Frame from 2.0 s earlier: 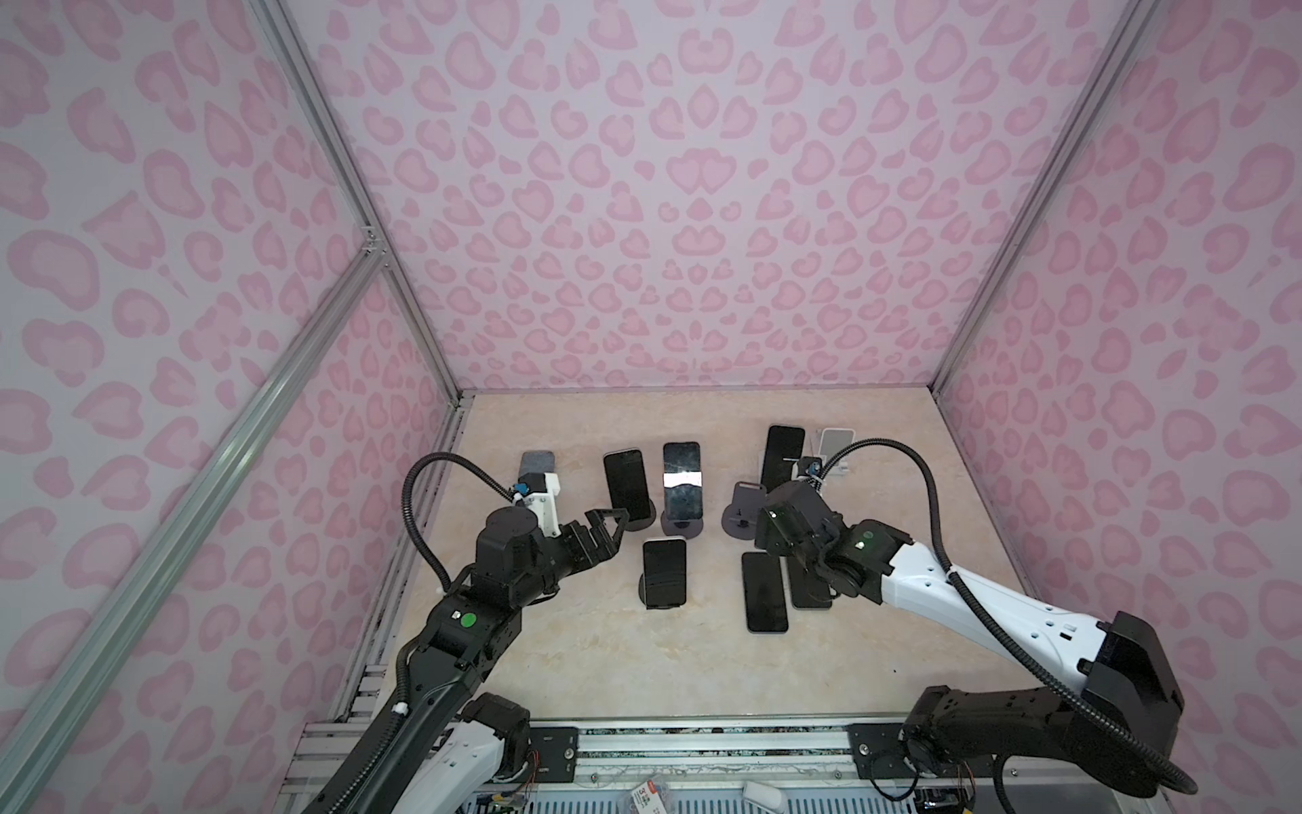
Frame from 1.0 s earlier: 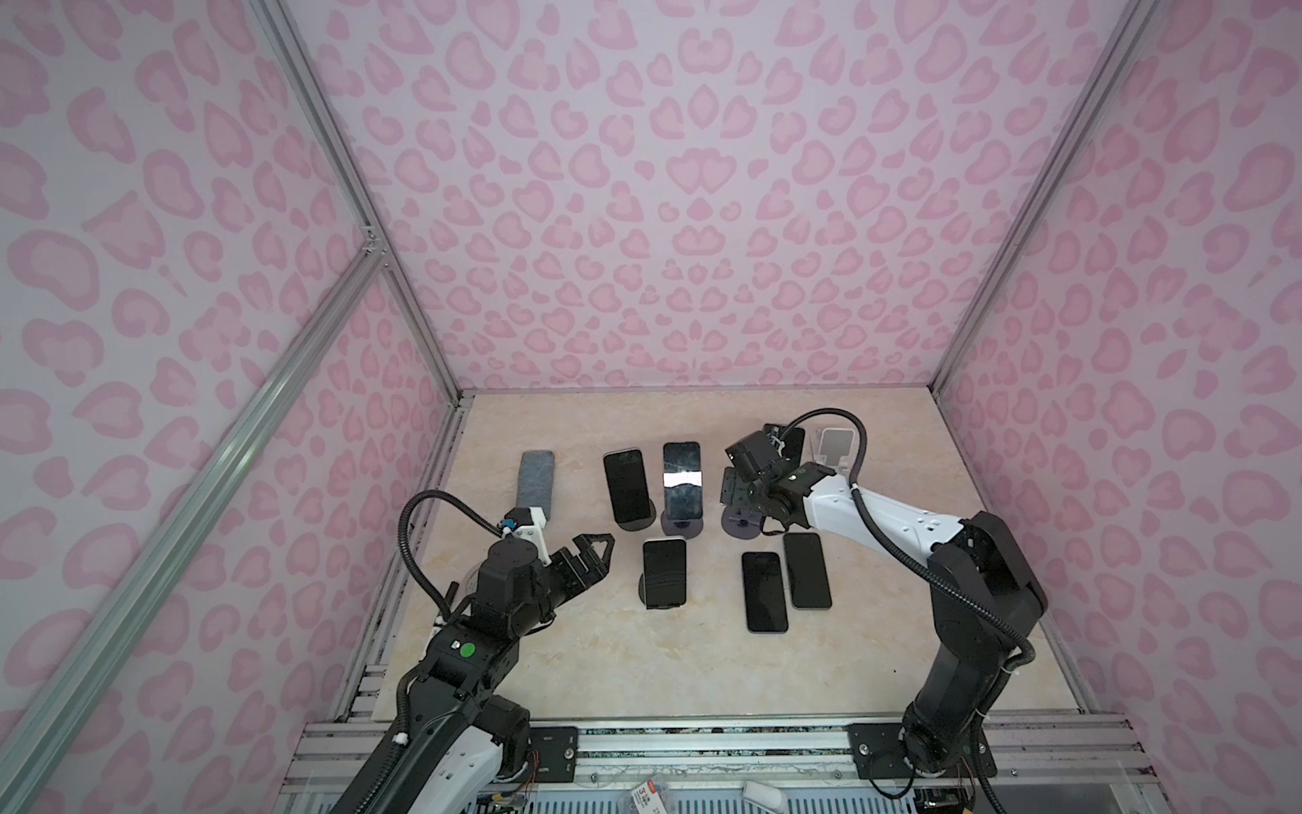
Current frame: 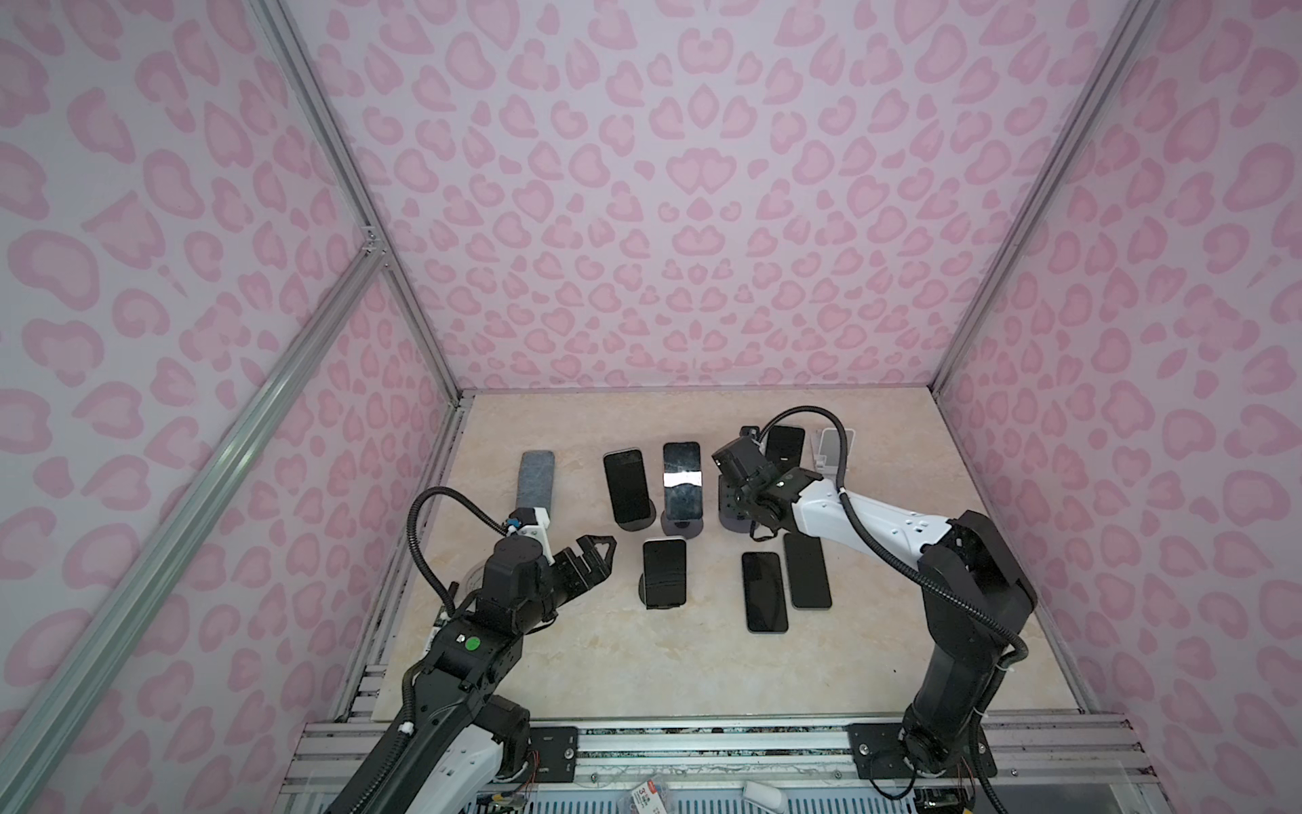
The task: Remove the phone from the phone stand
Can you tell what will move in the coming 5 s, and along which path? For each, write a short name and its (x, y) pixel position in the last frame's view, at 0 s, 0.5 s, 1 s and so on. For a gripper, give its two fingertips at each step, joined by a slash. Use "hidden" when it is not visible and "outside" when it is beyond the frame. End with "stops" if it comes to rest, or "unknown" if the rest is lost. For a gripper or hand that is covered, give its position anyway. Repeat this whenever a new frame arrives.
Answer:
purple-grey phone stand: (736, 505) (728, 476) (720, 444) stops
robot's left gripper: (576, 563)/(614, 540) (576, 560)/(615, 538) (576, 553)/(615, 533) (579, 549)/(619, 529) (582, 548)/(623, 529) (584, 537)/(625, 520) (578, 528)/(618, 515) (573, 543)/(612, 526) (566, 543)/(604, 522) (556, 545)/(593, 524) (572, 539)/(610, 519)
robot's right gripper: (727, 489)/(756, 489) (720, 462)/(748, 460) (709, 431)/(737, 428) (708, 437)/(734, 433) (708, 440)/(736, 435) (707, 420)/(747, 415) (741, 417)/(787, 416) (802, 488)/(849, 491) (786, 464)/(838, 469) (773, 430)/(822, 437) (769, 431)/(816, 438)

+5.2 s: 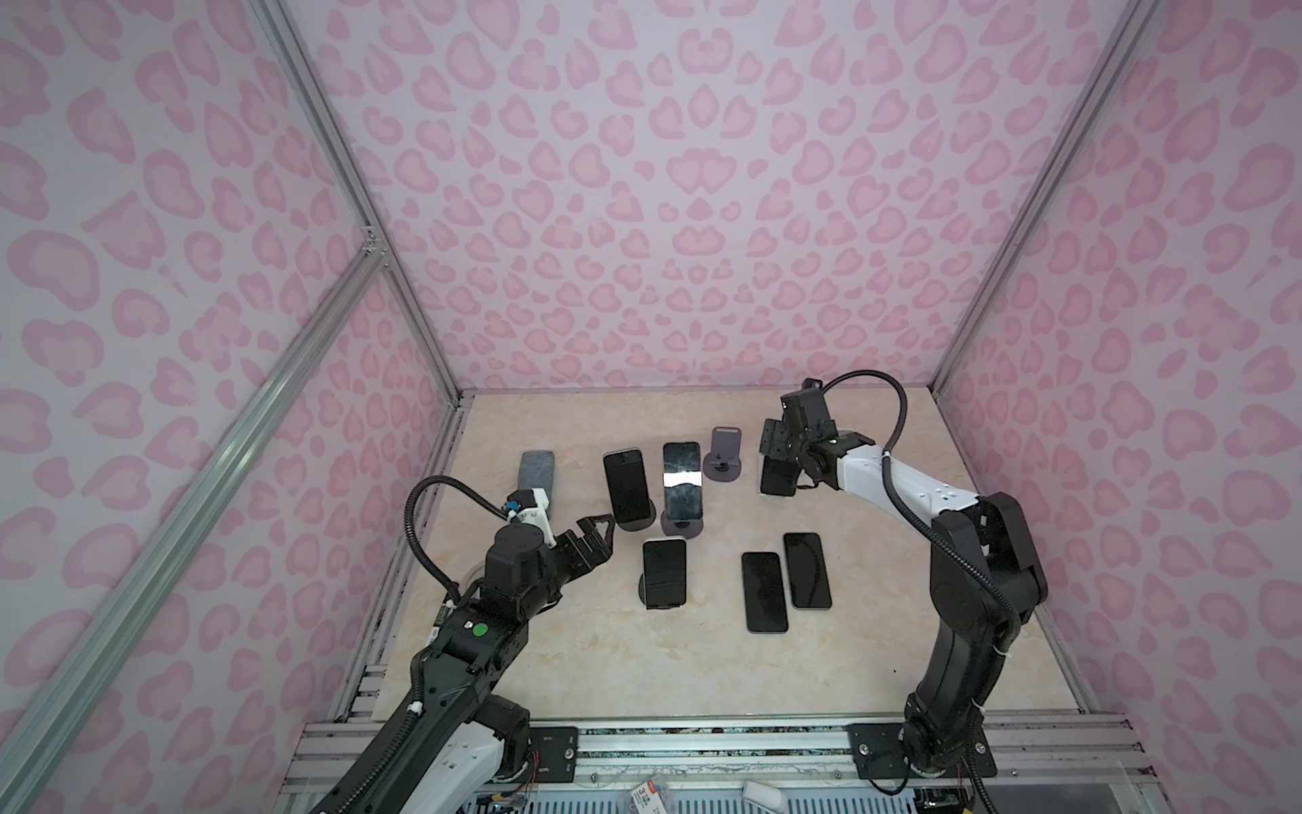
black smartphone: (781, 460) (781, 460) (780, 460) (779, 458) (780, 454) (786, 455) (822, 489) (863, 509) (863, 528) (855, 547) (852, 556)
robot's left gripper: (575, 538)/(613, 518) (578, 538)/(615, 518) (578, 539)/(615, 519) (580, 539)/(617, 519) (581, 537)/(618, 518) (574, 536)/(609, 519) (560, 548)/(593, 530) (574, 547)/(608, 527) (591, 550)/(625, 531) (598, 543)/(632, 524) (603, 543)/(638, 523)
robot's right gripper: (770, 433)/(813, 440) (765, 443)/(807, 449) (758, 447)/(799, 454) (768, 446)/(801, 452) (766, 442)/(801, 445) (770, 440)/(807, 441) (807, 482)/(847, 481) (849, 495)/(893, 496) (850, 513)/(891, 515) (833, 532)/(871, 532) (828, 544)/(864, 544)

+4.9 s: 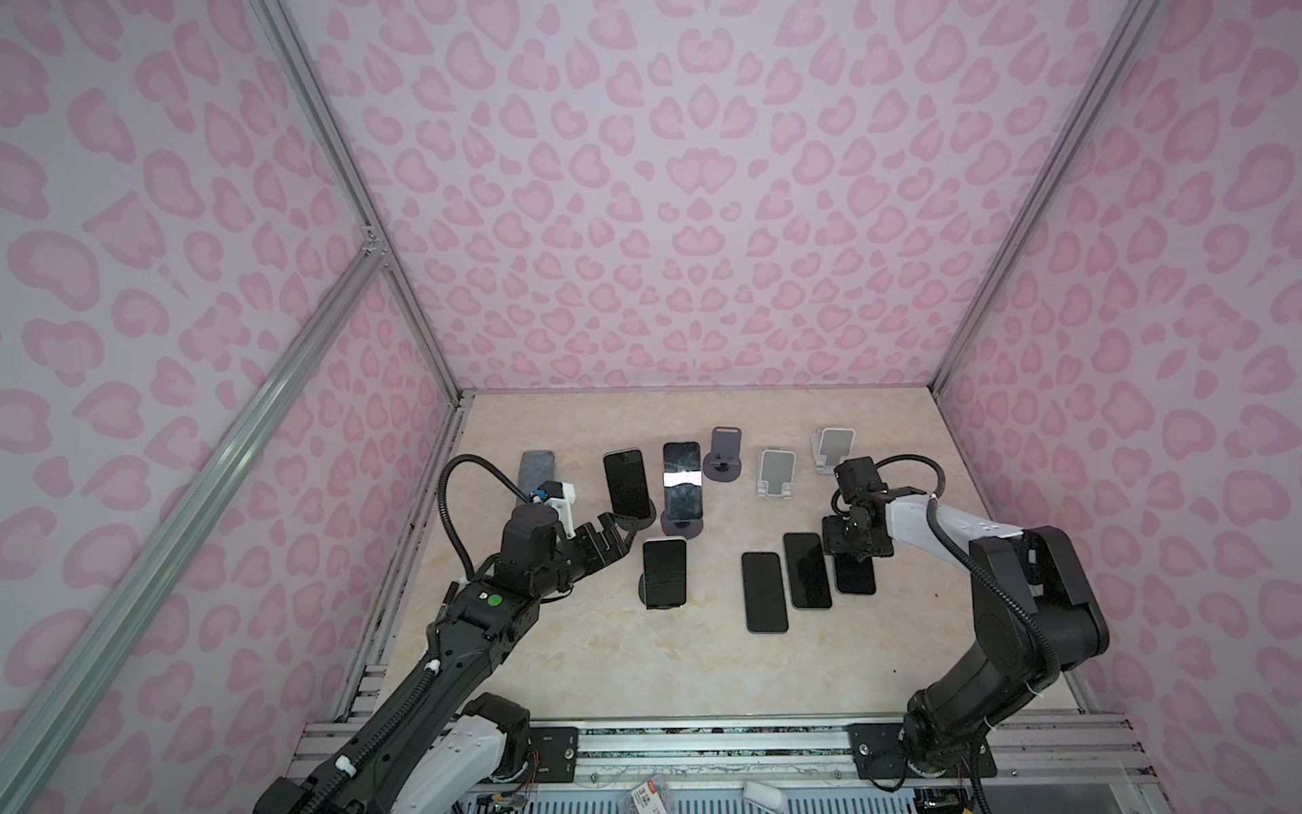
robot's left gripper: (603, 543)/(638, 523) (603, 541)/(638, 521) (602, 541)/(637, 522) (600, 535)/(635, 517) (588, 535)/(626, 516) (569, 565)/(607, 545) (564, 567)/(601, 546) (564, 584)/(596, 557) stops
robot's right gripper: (829, 546)/(866, 546) (824, 542)/(860, 542) (817, 539)/(857, 536) (824, 534)/(866, 530) (780, 500)/(827, 497) (774, 510)/(821, 514) (755, 514)/(802, 519) (673, 526)/(724, 527) (642, 533)/(696, 529) (637, 545)/(691, 539) (640, 551)/(688, 548)

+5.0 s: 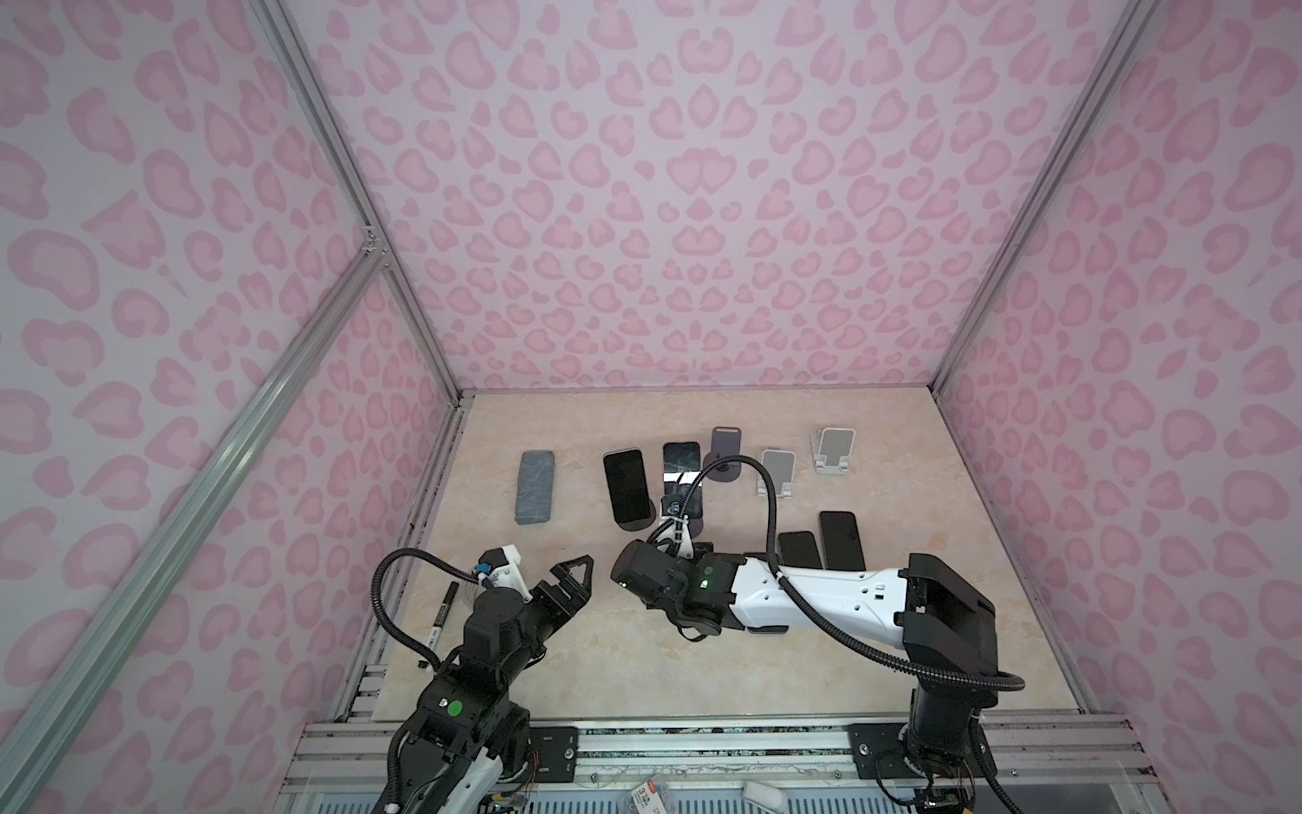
black smartphone: (663, 572) (664, 574) (671, 576) (709, 576) (722, 580) (713, 581) (708, 589) (719, 595) (726, 596) (722, 592) (715, 585)
robot's left gripper: (561, 587)/(590, 559) (559, 586)/(590, 559) (559, 585)/(590, 557) (557, 578)/(589, 551) (559, 583)/(595, 556) (570, 579)/(609, 551) stops
robot's right gripper: (640, 551)/(689, 547) (642, 555)/(684, 551) (645, 553)/(686, 547) (684, 543)/(726, 536) (697, 556)/(737, 552) (693, 565)/(732, 563) (687, 567)/(725, 567) (700, 568)/(736, 568) (704, 572)/(741, 572) (699, 569)/(736, 569) (691, 563)/(728, 563)

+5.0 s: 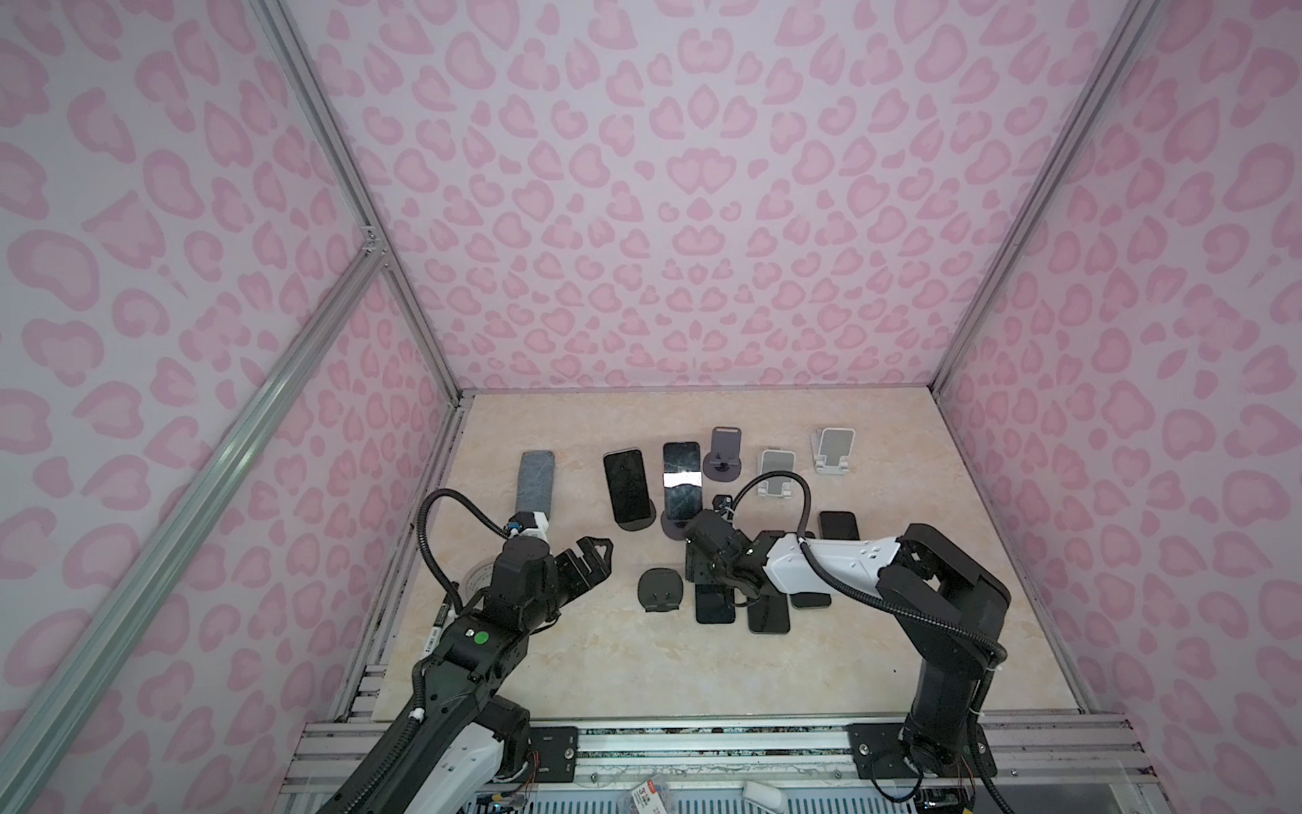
robot's right gripper: (691, 561)/(728, 563) (694, 560)/(732, 560) (686, 562)/(729, 557) (692, 558)/(729, 554) (695, 561)/(737, 557) (651, 552)/(703, 546) (631, 561)/(687, 560) (642, 577)/(685, 576) (654, 577)/(684, 574) (672, 566)/(703, 563) (739, 504)/(770, 506)

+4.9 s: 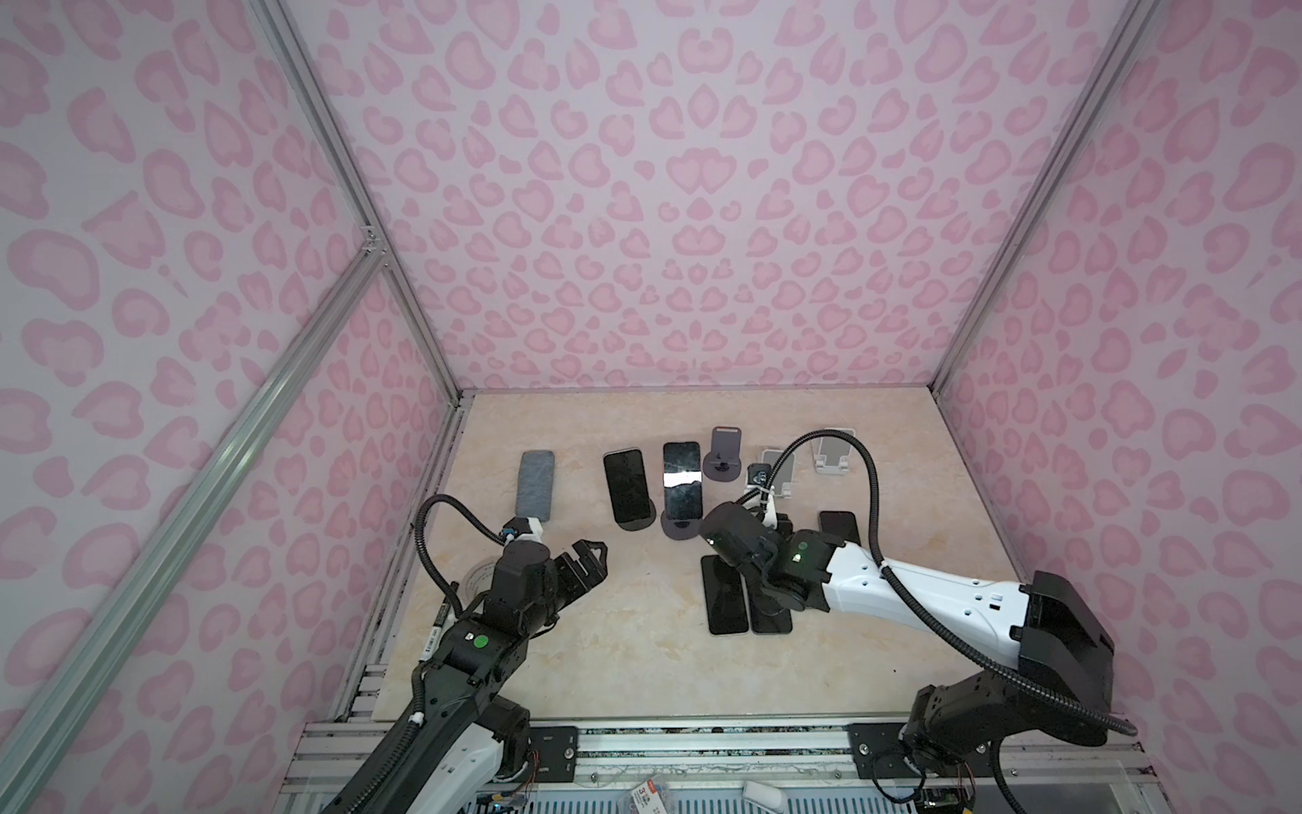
robot's left gripper: (565, 573)/(604, 547) (563, 571)/(601, 545) (562, 574)/(601, 548) (563, 567)/(603, 541) (546, 516)/(593, 495) (539, 550)/(582, 525) (543, 577)/(580, 548) stops
robot's right gripper: (733, 514)/(764, 515) (734, 499)/(762, 500) (726, 493)/(753, 495) (718, 479)/(759, 480) (744, 495)/(787, 495) (732, 500)/(778, 499) (685, 474)/(738, 471) (664, 450)/(714, 449) (657, 453)/(707, 452) stops

